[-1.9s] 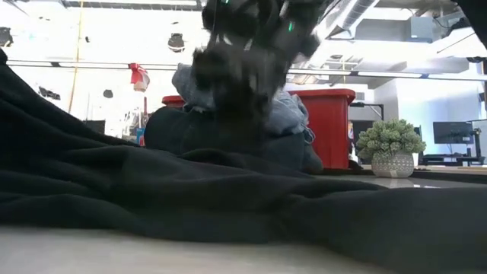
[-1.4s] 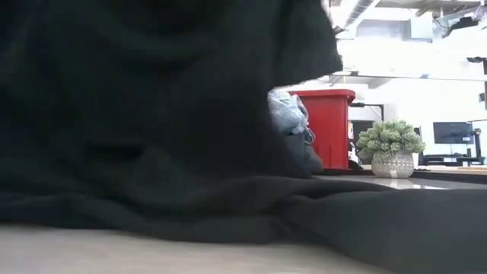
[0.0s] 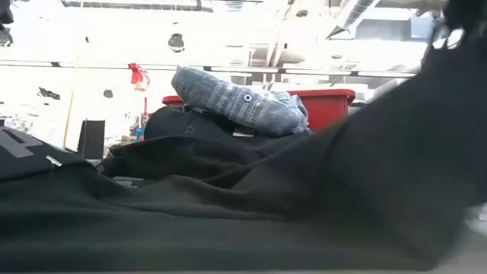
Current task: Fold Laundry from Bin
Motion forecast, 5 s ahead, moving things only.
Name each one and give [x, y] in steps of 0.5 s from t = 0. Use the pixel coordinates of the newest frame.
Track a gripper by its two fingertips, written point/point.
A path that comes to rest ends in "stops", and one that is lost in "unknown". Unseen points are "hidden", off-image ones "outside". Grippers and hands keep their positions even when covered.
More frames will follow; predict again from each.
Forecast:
black Puma boxer briefs: [251, 198] [240, 204] [228, 209] [232, 213] [236, 215] [227, 203] [218, 191] [209, 179] [271, 147] [316, 122] [309, 123]
robot's left gripper: outside outside [10, 217]/outside outside outside outside outside outside outside outside [80, 114]/[45, 106]

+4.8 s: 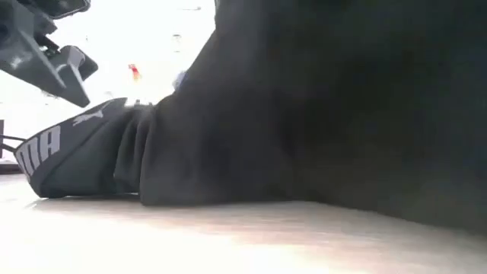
black Puma boxer briefs: [308, 122] [310, 124] [312, 125] [294, 104] [268, 83] [205, 77] [222, 76] [221, 91] [199, 147] [164, 198] [148, 212]
robot's left gripper: [82, 102]/[57, 91] [61, 126]/outside [88, 169]/outside [82, 167]/[79, 168] outside outside outside outside outside outside outside

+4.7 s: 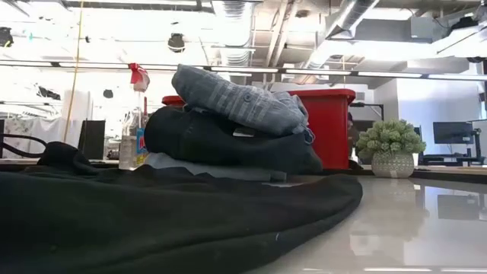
robot's left gripper: outside outside [55, 159]/[41, 160] [91, 160]/[85, 164] [124, 42]/[116, 22] outside outside outside outside outside outside
robot's right gripper: outside outside [259, 109]/[273, 131] [322, 133]/[322, 157] [383, 35]/[336, 65] [401, 89]/[342, 90] [377, 100]/[332, 101] [362, 101]/[326, 105] [336, 102]/[311, 104] [329, 102]/[306, 104] [324, 102]/[303, 105]

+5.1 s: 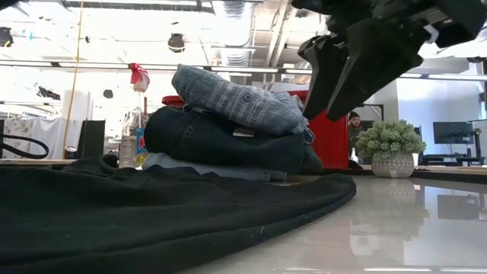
black Puma boxer briefs: [141, 210] [141, 210] [141, 210] [141, 210] [141, 210] [151, 213] [162, 216] [147, 203] [123, 188] [126, 196] [127, 195]
robot's right gripper: [327, 101]/[305, 104] [307, 79]/[288, 89] [245, 43]/[241, 59] [245, 29]/[238, 51] outside/[195, 15] [94, 109]/[94, 108] [97, 184]/[83, 170] [144, 182]/[143, 182] [158, 120]/[157, 120] [163, 131]/[162, 131] [166, 131]/[164, 133]

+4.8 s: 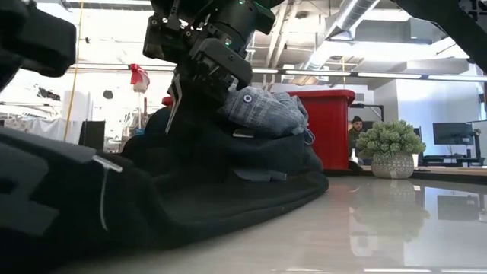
black Puma boxer briefs: [126, 196] [129, 194] [129, 194] [129, 194] [125, 186] [124, 132] [156, 76] [403, 107] [301, 107] [342, 118] [357, 121]
robot's left gripper: outside outside outside outside outside outside outside outside outside [258, 42]/outside [272, 117]/[284, 87]
robot's right gripper: [162, 130]/[161, 131] [174, 133]/[171, 136] [172, 116]/[158, 114] [182, 152]/[164, 150] [185, 171]/[184, 171] [195, 75]/[195, 75] outside outside outside outside outside

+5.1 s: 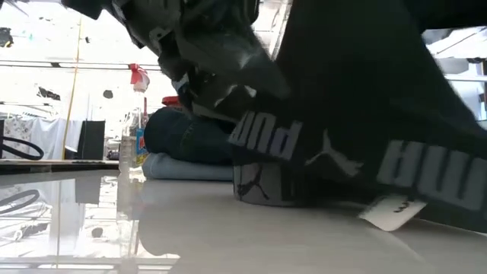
black Puma boxer briefs: [361, 122] [336, 97] [245, 13] [208, 91] [182, 187] [167, 189] [153, 191] [148, 192] stops
robot's left gripper: [271, 123]/[285, 94] [270, 92]/[270, 91] outside outside [7, 126]/[7, 126] outside outside outside outside outside outside
robot's right gripper: outside outside outside outside [272, 101]/[275, 119] outside/[319, 7] outside [303, 7]/[290, 51] outside/[316, 36] outside/[320, 31] outside/[317, 30]

